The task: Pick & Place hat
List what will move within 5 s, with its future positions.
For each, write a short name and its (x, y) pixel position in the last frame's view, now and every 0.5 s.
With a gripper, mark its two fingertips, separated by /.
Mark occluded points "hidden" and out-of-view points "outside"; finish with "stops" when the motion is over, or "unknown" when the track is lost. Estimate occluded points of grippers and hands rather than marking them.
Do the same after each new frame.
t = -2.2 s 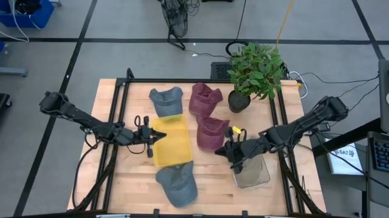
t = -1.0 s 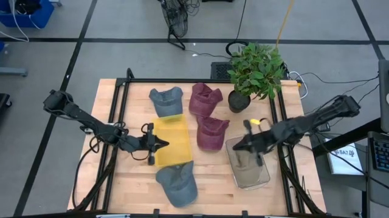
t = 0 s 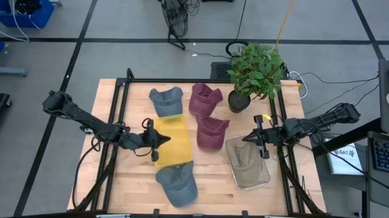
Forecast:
blue-gray cap: (178, 183) (178, 183) (178, 183) (178, 183) (178, 183) (179, 183) (180, 182) (181, 181) (179, 152) (182, 140) (180, 140)
robot's left gripper: (172, 138)/(172, 139) (185, 161)/(185, 162) (190, 185)/(189, 191) (177, 181)/(179, 192) (175, 181)/(178, 193) (177, 183)/(178, 191) (176, 193)/(176, 193) (175, 186)/(175, 186) (164, 159)/(164, 159) (177, 146)/(177, 146) (171, 141)/(171, 141)

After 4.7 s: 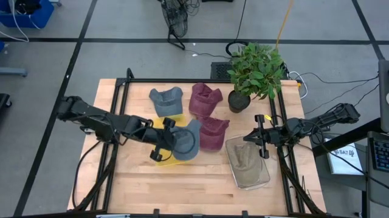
blue-gray cap: (184, 140) (178, 141) (173, 142) (171, 147) (168, 153) stops
yellow plastic tray: (171, 140) (171, 140) (171, 141) (170, 142) (167, 147) stops
robot's left gripper: (176, 142)/(176, 142) (168, 142)/(168, 142) (166, 144)/(166, 144) (163, 150)/(163, 150) (163, 154)/(163, 154) (165, 153)/(165, 155) (168, 150)/(166, 157) (168, 115)/(168, 122) (164, 97)/(164, 97) (164, 89)/(165, 90) (165, 87)/(165, 89)

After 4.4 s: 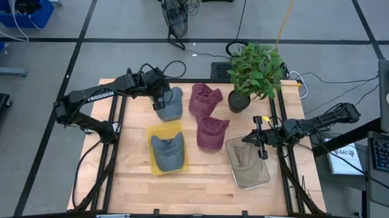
robot's left gripper: (164, 90)/(164, 91) (165, 89)/(165, 90) (162, 84)/(163, 85) (163, 84)/(164, 85) (164, 83)/(164, 84) (161, 87)/(161, 88) (169, 87)/(170, 88) (170, 91)/(170, 92) (167, 95)/(167, 102) (165, 95)/(166, 104) (166, 97)/(167, 106)

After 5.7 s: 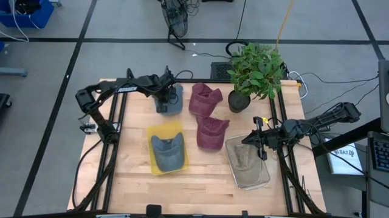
blue-gray cap: (168, 99) (170, 92) (171, 115) (171, 139) (169, 151) (170, 157) (170, 159) (169, 161) stops
yellow plastic tray: (167, 148) (167, 148) (167, 148) (167, 148) (168, 149) (169, 153) (168, 155) (168, 157) stops
robot's left gripper: (167, 99)/(167, 100) (167, 95)/(167, 95) (164, 117)/(164, 117) (166, 142)/(166, 143) (165, 154)/(165, 155) (166, 159)/(166, 159) (167, 164)/(167, 164) (167, 160)/(167, 164) (163, 160)/(161, 167) (179, 154)/(178, 160) (178, 155)/(178, 155)

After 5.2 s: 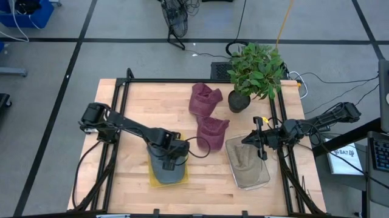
robot's left gripper: (177, 154)/(177, 155) (175, 150)/(175, 152) (175, 134)/(176, 136) (172, 110)/(172, 112) (175, 111)/(175, 111) (192, 113)/(192, 114) (212, 114)/(212, 115) (220, 130)/(220, 135) (213, 126)/(212, 137) (213, 121)/(213, 131) (211, 130)/(210, 138)

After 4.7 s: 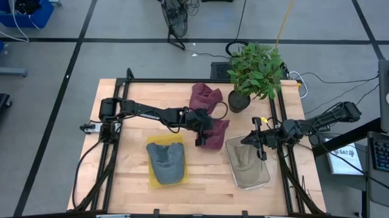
maroon cap: (211, 133) (211, 133) (213, 132) (213, 130) (205, 127) (189, 122) (170, 123) (165, 138) (164, 156) (165, 158) (166, 159)
robot's left gripper: (213, 126)/(213, 135) (211, 129)/(210, 137) (211, 127)/(210, 135) (210, 129)/(210, 131) (206, 128)/(206, 128) (189, 122)/(189, 123) (164, 124)/(164, 124) (163, 133)/(163, 133) (162, 158)/(162, 159) (166, 165)/(166, 165) (164, 166)/(164, 166)

